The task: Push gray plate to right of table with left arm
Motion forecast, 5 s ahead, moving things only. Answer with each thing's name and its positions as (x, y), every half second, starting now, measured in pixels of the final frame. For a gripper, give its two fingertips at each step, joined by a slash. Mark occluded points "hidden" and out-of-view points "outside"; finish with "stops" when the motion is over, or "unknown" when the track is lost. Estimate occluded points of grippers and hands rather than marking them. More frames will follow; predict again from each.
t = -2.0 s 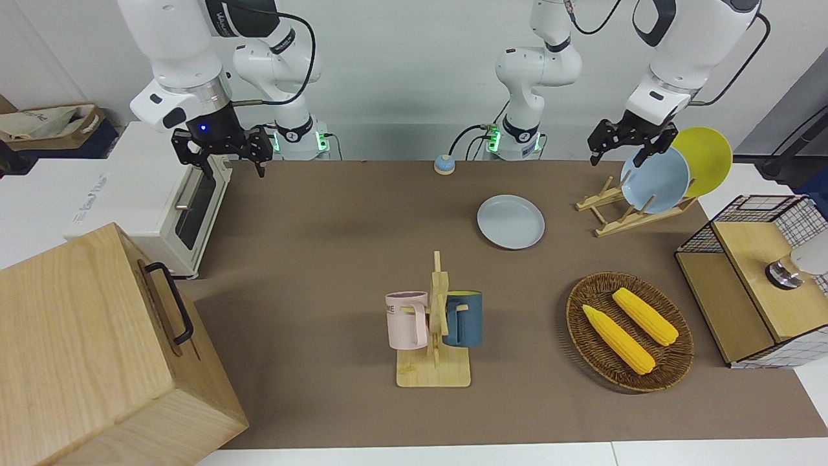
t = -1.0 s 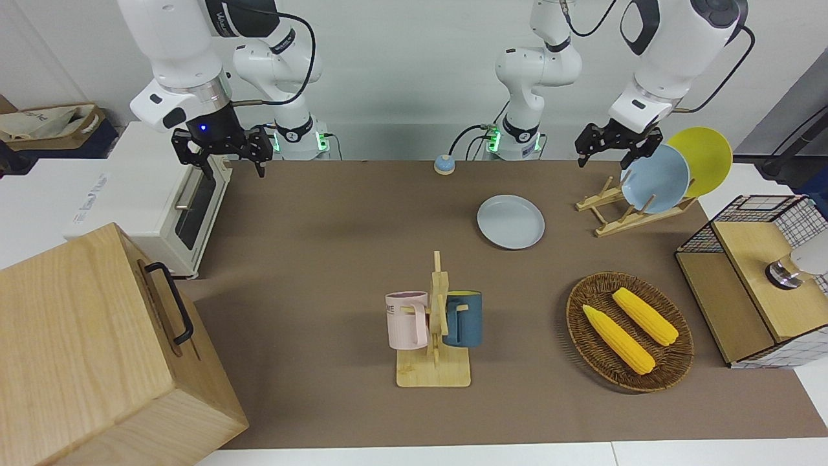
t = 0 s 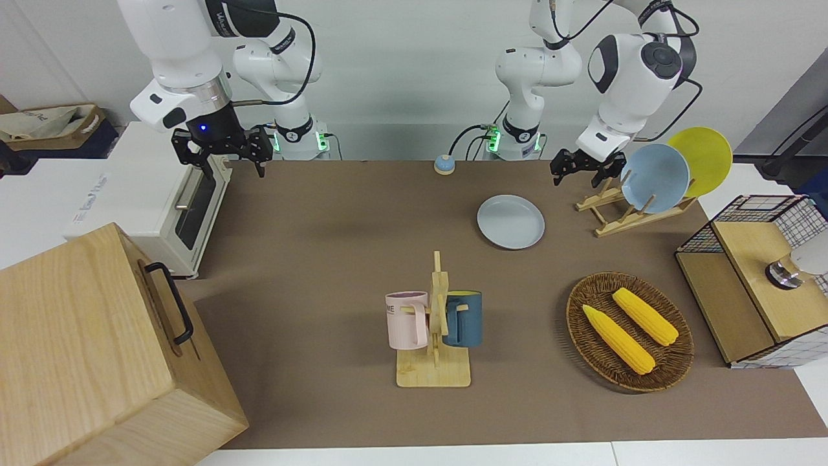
gray plate: (511, 221) (511, 221) (511, 221) (511, 221) (511, 221) (511, 221) (510, 221) (509, 221) (490, 223) (464, 225) (434, 227)
right gripper: (556, 184)/(595, 186) (546, 193)/(582, 194) (538, 201)/(574, 202) (531, 210)/(565, 213) (525, 219)/(558, 220) (525, 221)/(558, 222) (531, 223)/(550, 223) (536, 224)/(541, 224) (517, 225)/(521, 225) (492, 226)/(496, 226) (463, 227)/(466, 227)

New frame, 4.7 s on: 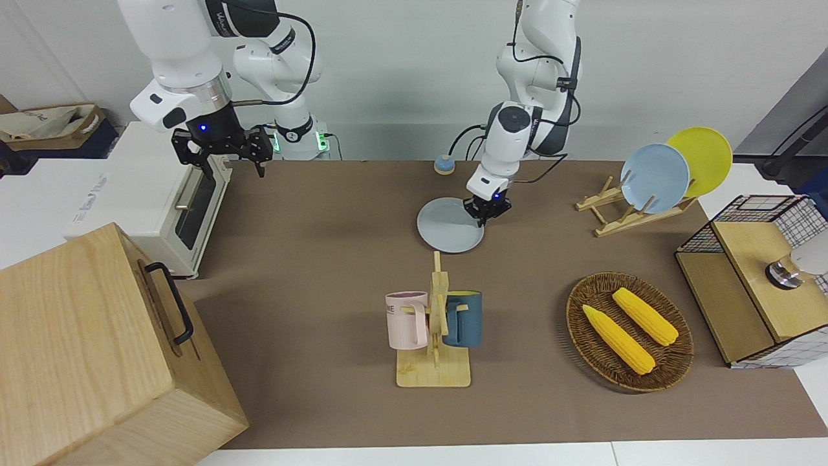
gray plate: (450, 225) (420, 228) (390, 228) (361, 229) (346, 230) stops
right gripper: (479, 227)/(483, 227) (448, 227)/(452, 227) (418, 226)/(422, 226) (390, 225)/(394, 225) (375, 227)/(381, 227) (372, 228)/(385, 228) (374, 229)/(397, 228) (376, 230)/(409, 228) (419, 218)/(455, 217) (466, 205)/(503, 204) (514, 190)/(553, 190)

